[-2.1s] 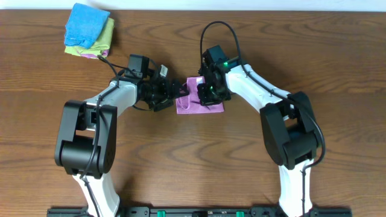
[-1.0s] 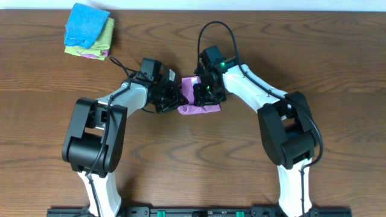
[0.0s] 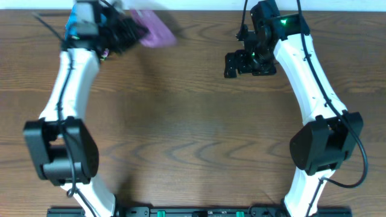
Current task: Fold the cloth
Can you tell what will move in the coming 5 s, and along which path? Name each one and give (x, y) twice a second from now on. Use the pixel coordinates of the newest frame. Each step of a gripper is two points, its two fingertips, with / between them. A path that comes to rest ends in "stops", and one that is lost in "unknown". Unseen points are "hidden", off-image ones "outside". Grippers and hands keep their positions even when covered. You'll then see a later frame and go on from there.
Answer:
purple cloth: (152, 28) (63, 1) (76, 8) (84, 15) (83, 22) (80, 24) stops
robot's left gripper: (141, 25)/(142, 25) outside (70, 6)/(70, 5) (81, 22)/(82, 13) (82, 36)/(82, 11) (74, 55)/(74, 30) (57, 62)/(68, 37) (35, 78)/(69, 62) (65, 146)/(105, 140) (72, 170)/(109, 161) (59, 167)/(99, 155)
robot's right gripper: (226, 76)/(252, 74) (226, 77)/(253, 75) (226, 78)/(253, 77) (226, 78)/(253, 77) (225, 79)/(252, 77) (224, 77)/(252, 76) (227, 80)/(255, 78) (263, 77)/(297, 70) (280, 118)/(319, 108) (281, 127)/(321, 117) (281, 127)/(321, 117)

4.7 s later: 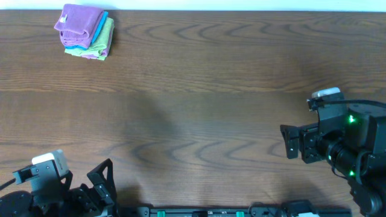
robot's left gripper: (72, 171)/(110, 161) (60, 142)/(102, 137) (97, 130)/(130, 133) (106, 132)/(136, 136) stops
robot's right gripper: (281, 127)/(321, 117) (281, 127)/(321, 118) (281, 127)/(320, 118) (281, 127)/(320, 118) (281, 127)/(320, 118) (281, 127)/(320, 118) (287, 128)/(328, 119) (292, 140)/(335, 134) (266, 146)/(299, 140) (260, 151)/(290, 144) (260, 151)/(290, 144)

